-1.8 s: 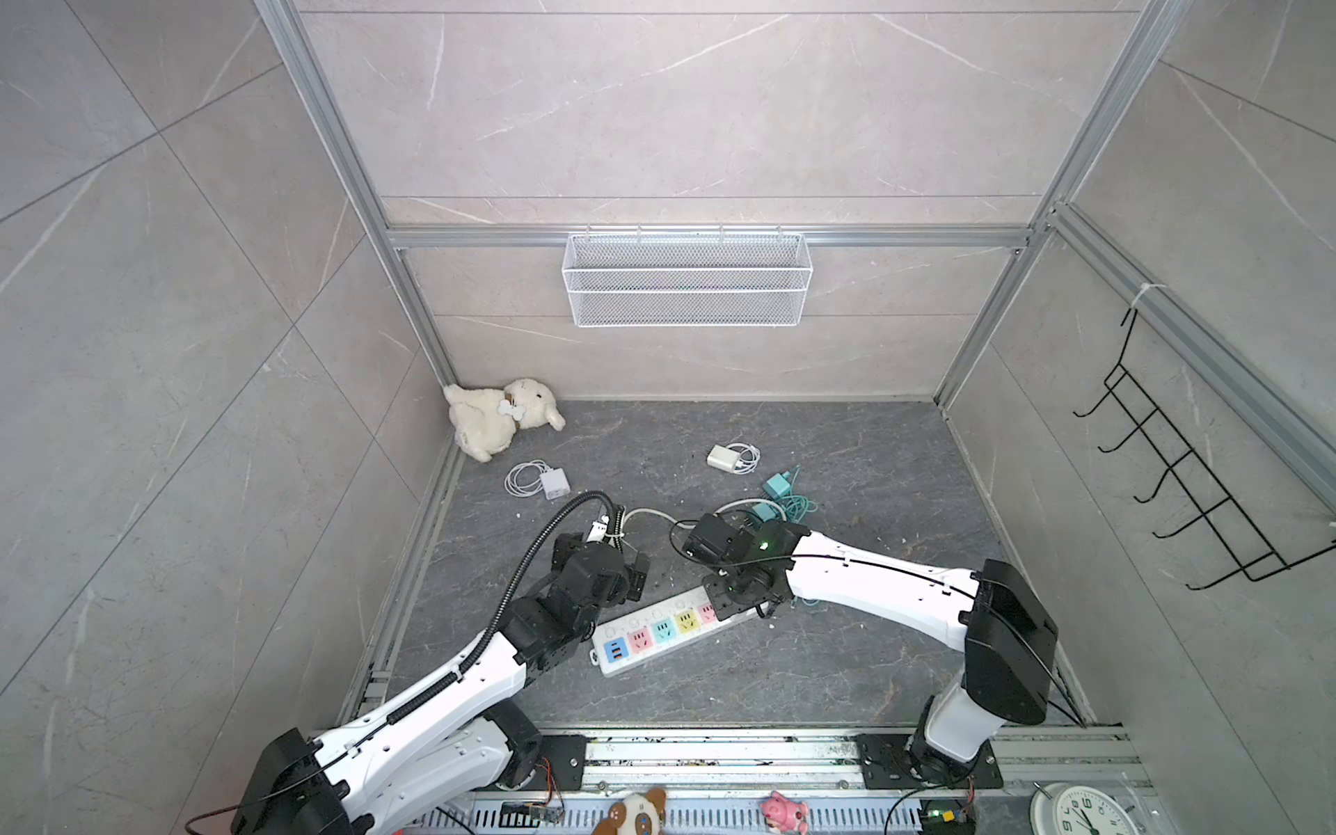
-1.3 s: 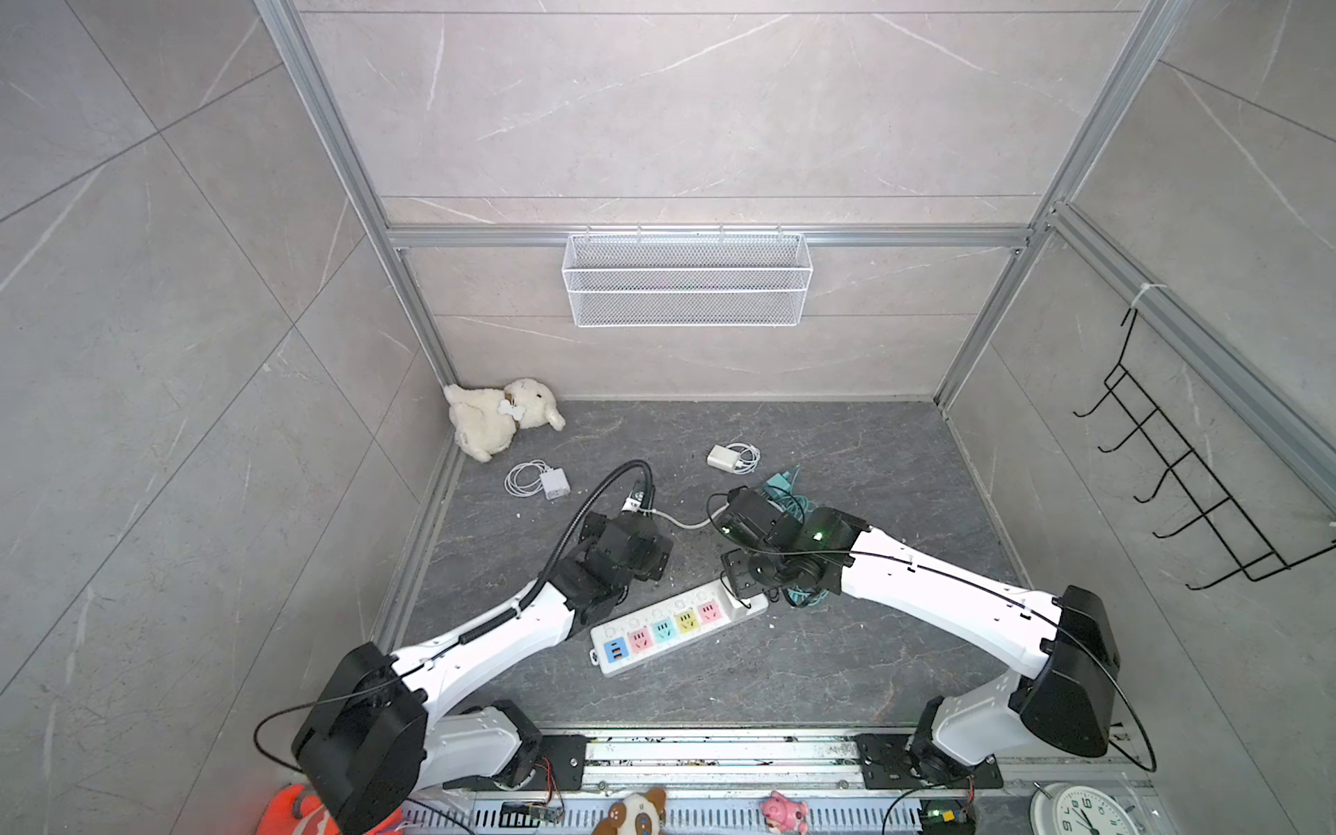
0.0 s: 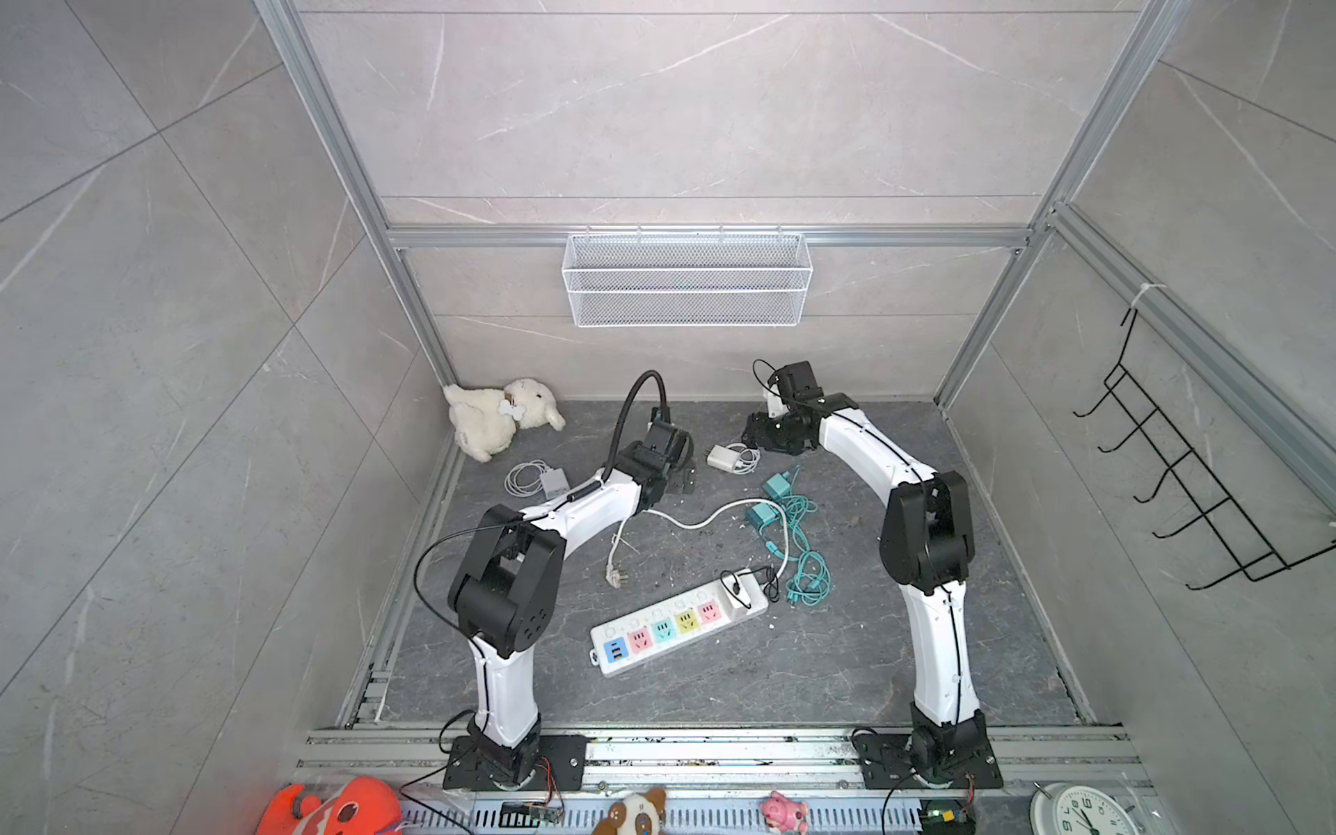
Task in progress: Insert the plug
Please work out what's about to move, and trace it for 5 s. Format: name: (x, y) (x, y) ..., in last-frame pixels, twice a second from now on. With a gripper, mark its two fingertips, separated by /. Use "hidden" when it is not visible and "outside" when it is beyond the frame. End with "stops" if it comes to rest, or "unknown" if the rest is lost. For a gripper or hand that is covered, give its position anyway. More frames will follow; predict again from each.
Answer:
white charger plug: (724, 457) (722, 459) (699, 459) (693, 455) (695, 457) (695, 458) (692, 461) (683, 475) (668, 505) stops
left gripper: (678, 484)/(693, 484) (651, 522)/(666, 522) (645, 536)/(660, 539) (649, 539)/(664, 539) (644, 543)/(659, 543) (641, 543)/(655, 545) (641, 543)/(655, 545) (642, 542)/(656, 545) (648, 533)/(662, 542) (662, 506)/(675, 517) (674, 497)/(686, 510)
right gripper: (743, 432)/(747, 447) (726, 443)/(737, 457) (695, 449)/(708, 463) (681, 478)/(689, 491) (678, 434)/(690, 447) (683, 433)/(694, 447) (682, 439)/(695, 451) (676, 460)/(690, 470) (668, 492)/(682, 502) (687, 478)/(697, 488) (711, 473)/(719, 483)

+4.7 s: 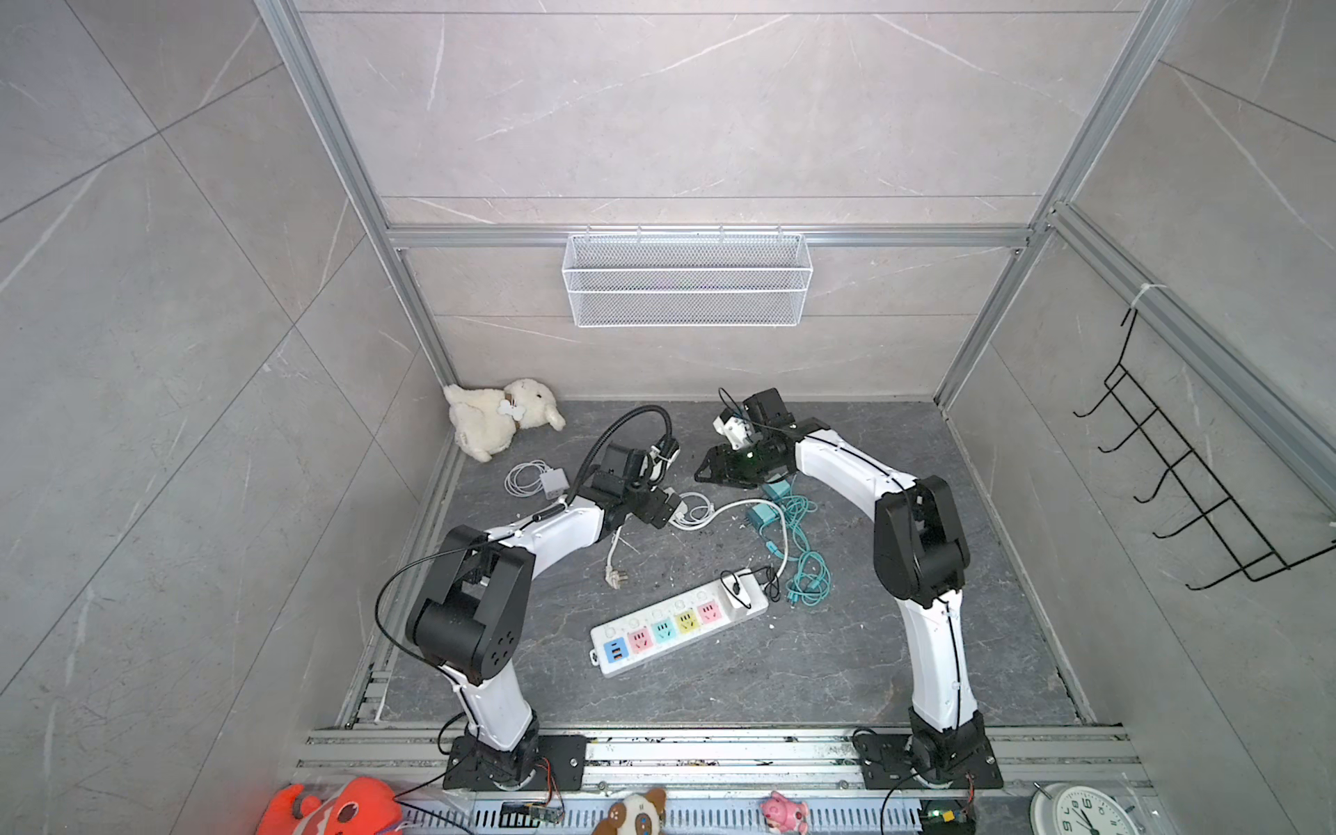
white charger plug: (670, 507) (670, 507) (670, 507) (668, 504) (661, 501) (653, 507) (651, 525) (652, 546) stops
left gripper: (668, 495)/(681, 507) (678, 499)/(689, 511) (681, 495)/(689, 507) (674, 494)/(684, 505) (661, 496)/(676, 503) (650, 503)/(669, 505) (645, 520)/(667, 520) (645, 539)/(669, 539) (649, 540)/(671, 546) (655, 543)/(672, 559) (649, 541)/(663, 562)
right gripper: (695, 472)/(704, 482) (722, 474)/(729, 484) (729, 474)/(735, 485) (733, 475)/(739, 487) stops

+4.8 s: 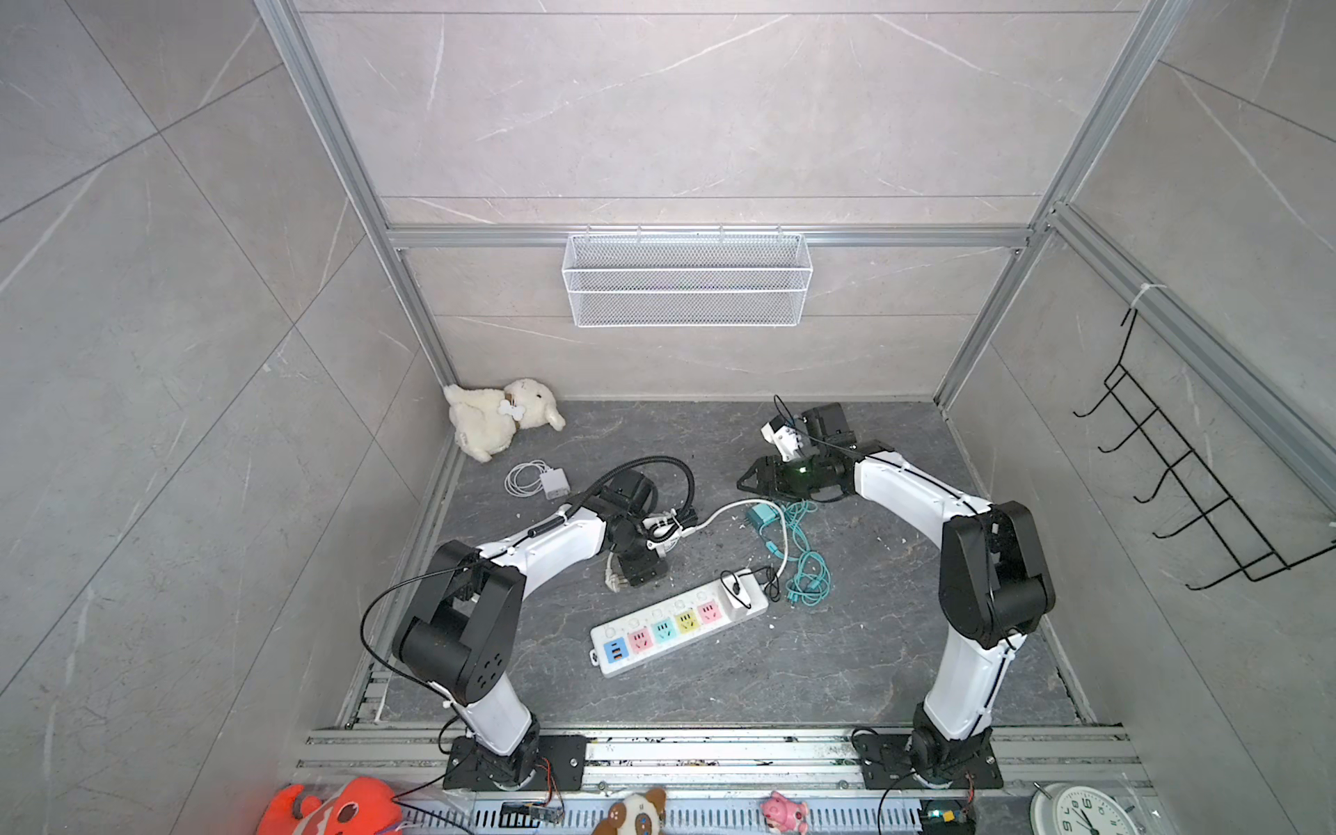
white charger plug: (655, 539) (658, 541) (658, 541) (658, 541) (660, 532) (670, 499) (691, 501) stops
left gripper: (651, 545)/(666, 566) (645, 536)/(658, 557) (645, 536)/(658, 557) (645, 536)/(656, 557) (647, 526)/(656, 547) (656, 493)/(668, 517) (679, 495)/(693, 520) stops
right gripper: (737, 480)/(743, 491) (739, 480)/(745, 493) (741, 480)/(747, 493) (741, 480)/(747, 493) (745, 478)/(751, 488) (750, 476)/(755, 487) (720, 488)/(727, 500) (707, 496)/(716, 510) (698, 492)/(707, 506) (690, 489)/(699, 503) (686, 491)/(696, 504)

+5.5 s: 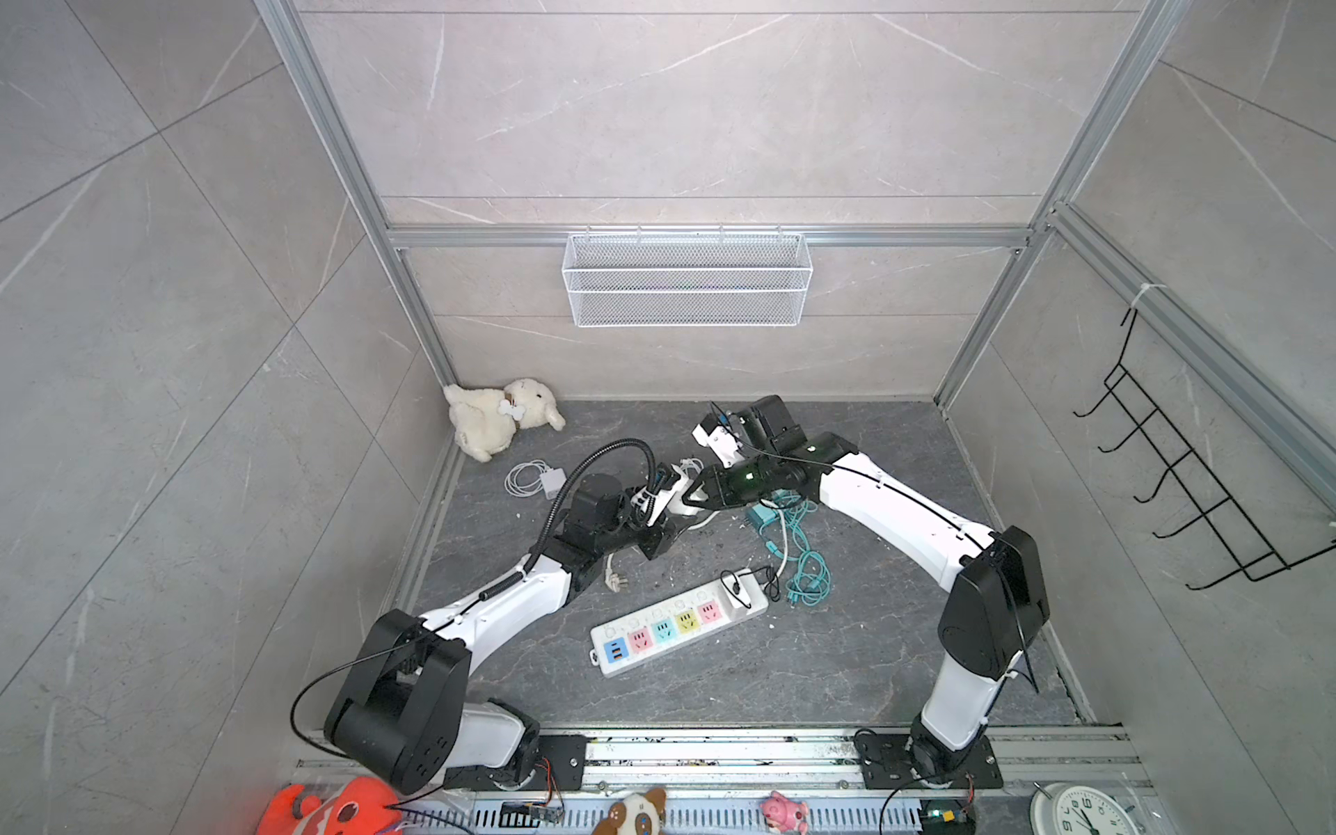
white charger plug: (685, 497) (696, 494) (705, 520) (698, 550) (692, 573) (691, 584) (691, 590) (688, 588) (685, 575) (683, 559) (708, 558)
white power strip with coloured sockets: (678, 624) (678, 624) (678, 624) (678, 624) (678, 624) (678, 624) (678, 624) (678, 624) (686, 623) (697, 621) (709, 621)
left gripper: (674, 493)/(687, 520) (639, 523)/(651, 538) (623, 542)/(635, 553) (612, 561)/(625, 570) (605, 576)/(619, 583) (602, 576)/(616, 579) (601, 583)/(616, 591) (610, 603)/(620, 625) (629, 615)/(634, 645) (649, 623)/(651, 658) (665, 621)/(665, 659)
right gripper: (683, 493)/(693, 505) (696, 483)/(704, 498) (702, 511)/(715, 526) (696, 543)/(710, 558) (689, 566)/(706, 583) (687, 580)/(706, 596) (687, 585)/(706, 602) (685, 582)/(704, 599) (683, 568)/(701, 584) (680, 551)/(697, 566) (702, 552)/(719, 568)

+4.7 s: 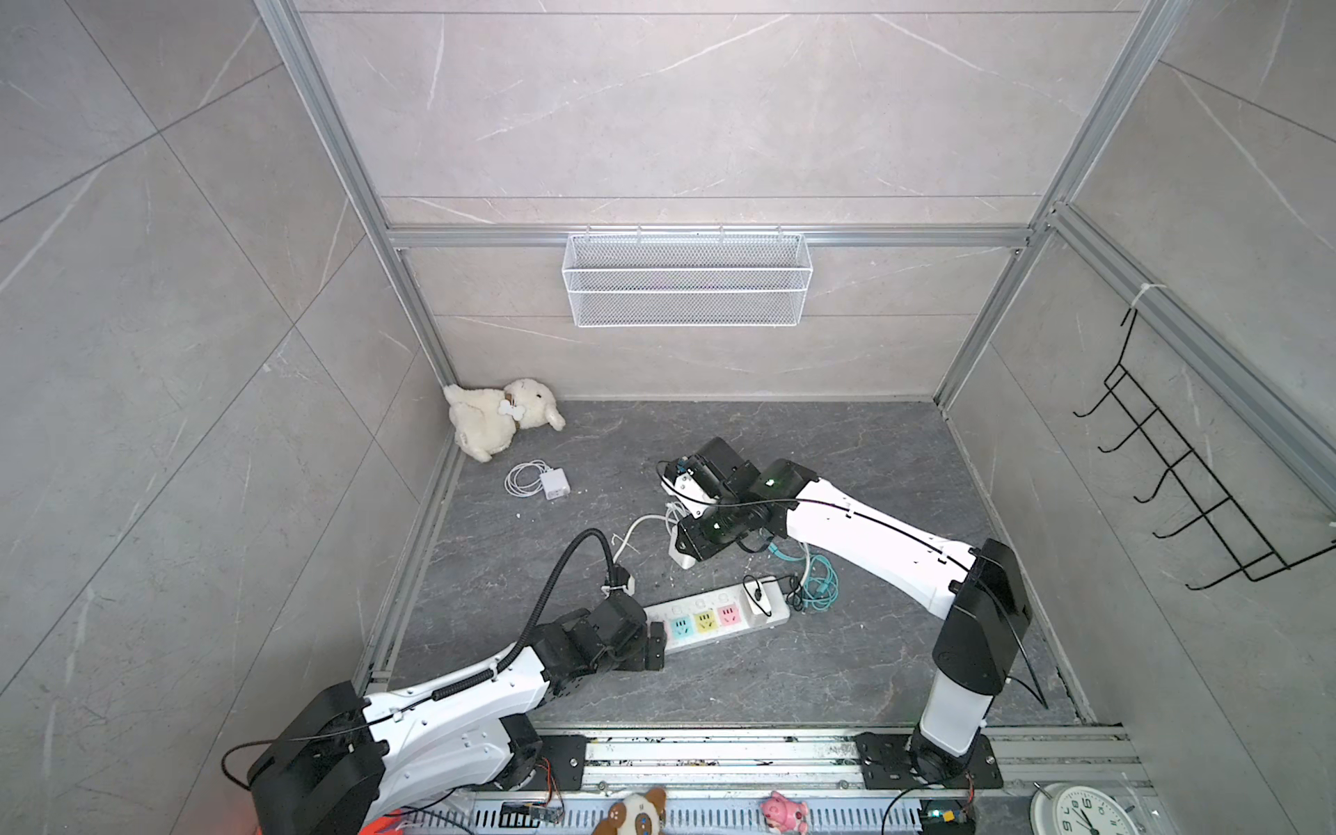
white charger plug: (683, 553) (724, 562) (716, 584) (706, 592) (711, 599) (741, 609) hidden hidden (766, 643) (762, 599) hidden
white power strip with coloured sockets: (701, 620) (714, 622) (714, 622) (714, 622) (714, 622) (714, 622) (714, 622) (714, 622) (715, 621) (709, 594) (708, 584)
teal charger: hidden (779, 484) (779, 484) (779, 484) (779, 484) (779, 484) (779, 484) (779, 484) (777, 483) (769, 459) (766, 448)
teal charger: hidden hidden hidden hidden hidden (762, 514) (762, 514) (762, 514) (759, 509) (738, 470) (728, 452)
left gripper: (658, 626)/(658, 664) (670, 618)/(670, 655) (670, 618)/(670, 655) (652, 610)/(652, 652) (636, 631)/(638, 669) (646, 619)/(648, 660) (668, 566)/(670, 600) (679, 557)/(679, 589) (685, 576)/(684, 606) (708, 574)/(704, 605) (718, 577)/(710, 609)
right gripper: (678, 545)/(695, 559) (718, 557)/(735, 574) (712, 582)/(731, 599) (702, 588)/(723, 605) (707, 593)/(728, 609) (731, 606)/(750, 621) (738, 650)/(756, 663) (741, 659)/(759, 671) (750, 645)/(772, 650) (749, 594)/(773, 596) (756, 567)/(777, 571)

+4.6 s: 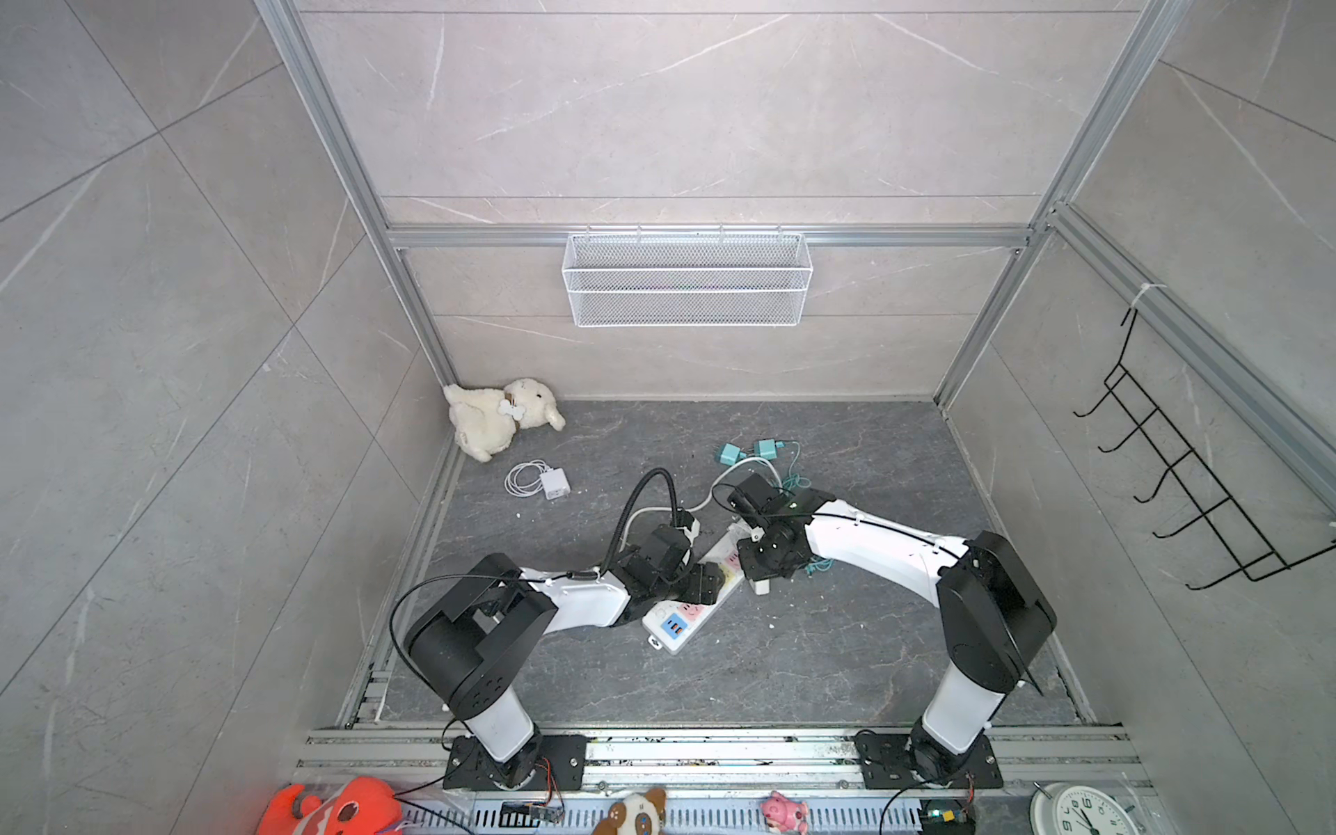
white power strip with coloured sockets: (706, 584) (709, 584) (713, 583) (717, 583) (731, 588) (741, 591) stops
left gripper: (718, 570)/(712, 601) (717, 580)/(710, 612) (717, 589)/(707, 622) (718, 598)/(708, 631) (736, 605)/(724, 639) (749, 612)/(736, 645) (747, 613)/(734, 647) (744, 617)/(731, 651) (740, 620)/(728, 654) (738, 617)/(725, 651) (714, 604)/(704, 641)
right gripper: (747, 576)/(770, 578) (759, 563)/(780, 569) (771, 551)/(790, 559) (778, 546)/(795, 556) (769, 558)/(788, 569) (761, 562)/(780, 573) (751, 564)/(770, 574) (744, 562)/(763, 573) (736, 560)/(756, 573) (734, 564)/(754, 577) (734, 569)/(755, 584)

